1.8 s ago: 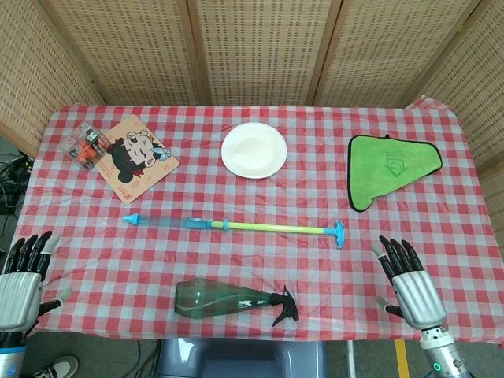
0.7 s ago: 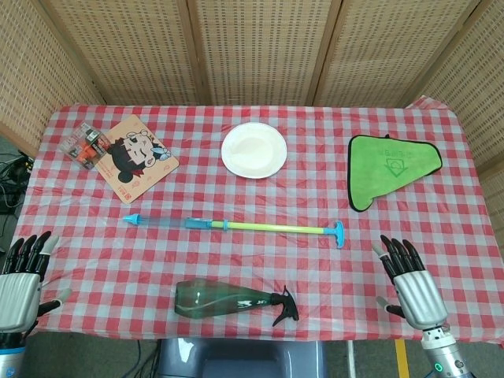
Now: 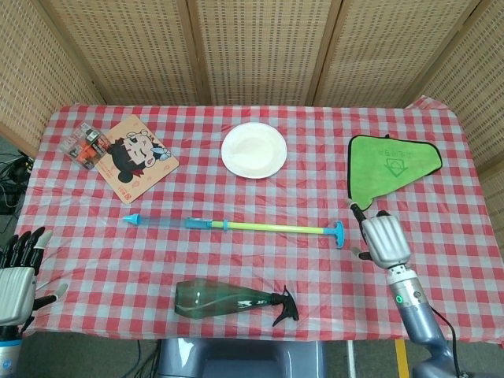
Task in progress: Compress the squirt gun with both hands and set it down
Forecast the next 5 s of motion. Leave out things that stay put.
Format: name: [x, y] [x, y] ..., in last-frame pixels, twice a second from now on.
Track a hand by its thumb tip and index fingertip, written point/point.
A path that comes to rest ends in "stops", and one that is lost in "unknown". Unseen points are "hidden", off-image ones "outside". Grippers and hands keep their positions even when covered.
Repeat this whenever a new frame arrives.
blue and yellow squirt gun: [234, 226] [234, 226] [234, 226] [234, 226] [234, 226] [234, 226] [235, 204] [233, 176] [233, 172] [235, 180] [237, 182]
left robot hand: [65, 286]/[51, 231] [68, 282]/[55, 227] [68, 277]/[54, 223] [68, 274]/[54, 220] [68, 274]/[55, 220] [69, 274]/[56, 220] [71, 272]/[59, 216] [81, 255]/[73, 197] [92, 228]/[91, 171] [99, 199]/[103, 149] [104, 180]/[102, 142]
right robot hand: [353, 250]/[349, 201] [332, 239]/[328, 214] [328, 236]/[326, 217] [324, 236]/[323, 220] [323, 238]/[323, 223] [326, 240]/[326, 228] [326, 236]/[327, 223] [329, 220]/[331, 207] [336, 215]/[336, 201] [341, 217]/[340, 202] [343, 218]/[341, 203]

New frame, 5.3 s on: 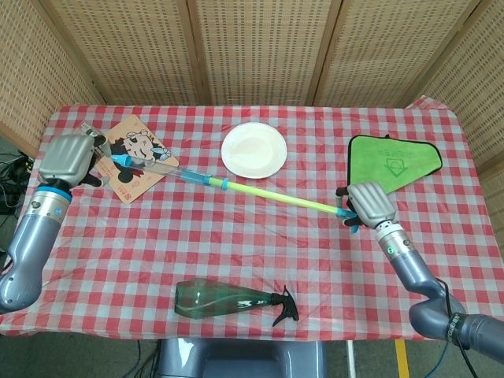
blue and yellow squirt gun: [235, 187] [235, 191] [233, 195] [233, 195] [233, 196] [231, 198] [231, 201] [235, 204] [240, 208] [243, 211] [243, 214]
left robot hand: [107, 180]/[109, 153] [109, 185]/[110, 155] [111, 184]/[113, 157] [117, 187]/[121, 159] [120, 189]/[124, 163] [123, 187]/[127, 168] [127, 190]/[130, 173] [137, 196]/[142, 178] [149, 202]/[155, 184] [160, 205]/[167, 189] [168, 208]/[173, 193]
right robot hand: [341, 220]/[339, 205] [341, 221]/[339, 207] [341, 222]/[339, 208] [342, 222]/[339, 208] [342, 223]/[340, 209] [340, 226]/[337, 211] [334, 227]/[331, 214] [328, 228]/[325, 215] [323, 228]/[320, 216] [317, 231]/[313, 217] [310, 233]/[307, 220]

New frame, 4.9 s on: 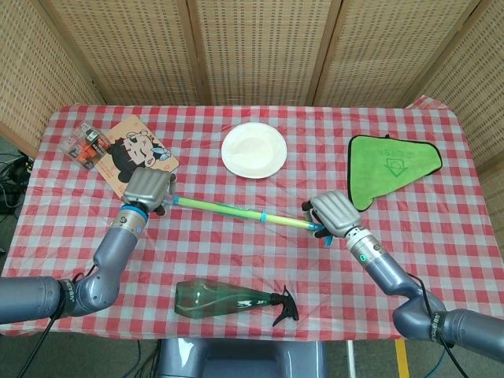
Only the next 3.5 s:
blue and yellow squirt gun: [243, 213] [244, 216] [246, 218] [251, 224] [253, 235] [253, 240] stops
left robot hand: [167, 208]/[172, 192] [172, 210]/[180, 195] [175, 213]/[181, 198] [177, 220]/[183, 204] [181, 227]/[188, 209] [182, 231]/[192, 205] [166, 232]/[177, 186] [121, 244]/[124, 190]
right robot hand: [311, 232]/[308, 220] [306, 235]/[302, 222] [306, 235]/[302, 223] [315, 242]/[310, 229] [321, 247]/[313, 232] [325, 249]/[312, 225] [339, 248]/[324, 204] [358, 255]/[350, 202]

